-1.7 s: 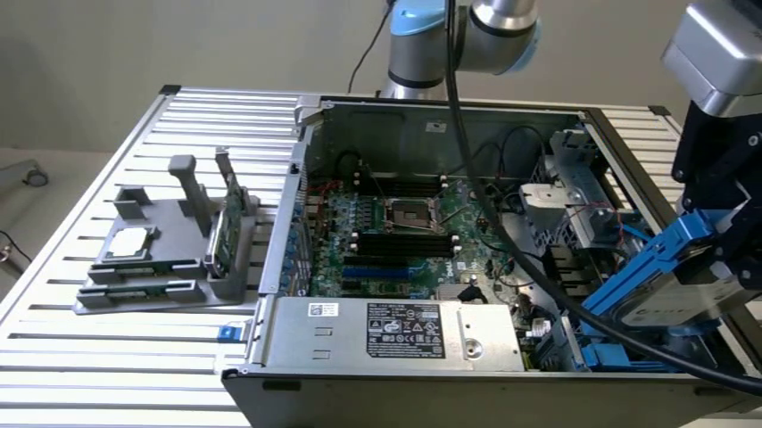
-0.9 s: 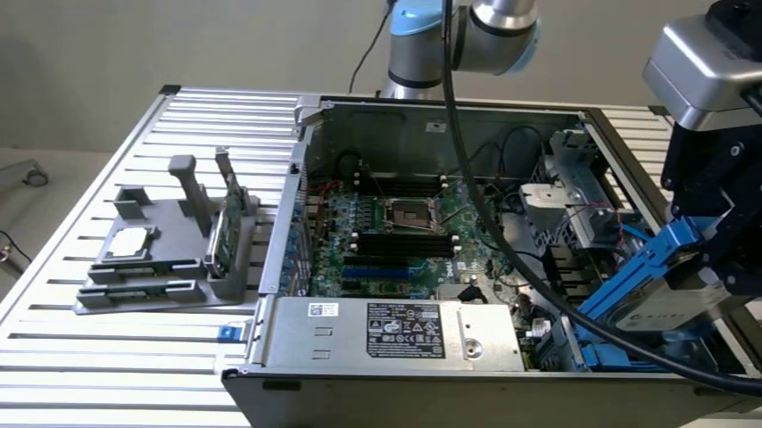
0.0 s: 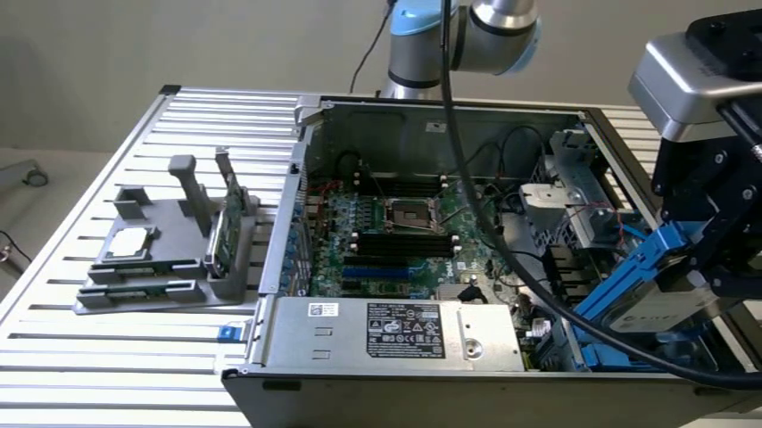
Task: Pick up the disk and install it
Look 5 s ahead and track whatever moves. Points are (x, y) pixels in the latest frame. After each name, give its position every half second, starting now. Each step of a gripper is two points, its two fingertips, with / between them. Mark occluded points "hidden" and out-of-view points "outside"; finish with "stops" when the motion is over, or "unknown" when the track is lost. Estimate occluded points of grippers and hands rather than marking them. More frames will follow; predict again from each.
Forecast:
hard disk in blue caddy: (651, 287) (647, 291) (643, 295) (639, 300) (635, 305) (631, 310) (627, 315) (623, 321) (620, 326) (617, 331) (614, 335)
gripper: (658, 256)/(673, 284) (652, 262)/(667, 289) (647, 267)/(661, 294) (643, 270)/(657, 300) (636, 262)/(661, 313) (631, 262)/(660, 320) (627, 270)/(653, 324) (629, 290)/(641, 315) (630, 303)/(634, 312) (626, 311)/(628, 315) (620, 316)/(622, 320)

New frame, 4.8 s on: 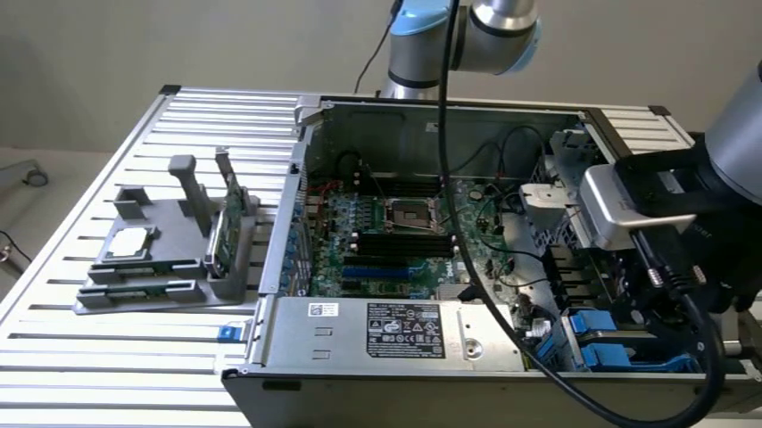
gripper: (623, 314)/(624, 318) (617, 319)/(619, 323) (612, 323)/(614, 327) (610, 325)/(612, 329) (610, 326)/(611, 330) (612, 324)/(614, 328) (617, 320)/(618, 324) (624, 311)/(626, 315) stops

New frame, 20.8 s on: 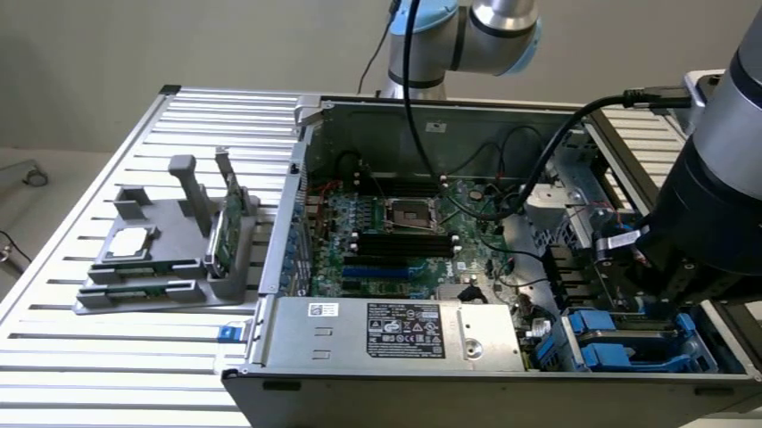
gripper: (657, 309)/(652, 308) (660, 314)/(655, 313) (658, 318)/(653, 316) (650, 319)/(645, 317) (641, 317)/(636, 315) (635, 309)/(630, 307) (630, 299)/(625, 298) (630, 293)/(626, 291) (635, 288)/(630, 286) (641, 283)/(636, 281) (645, 278)/(641, 276)

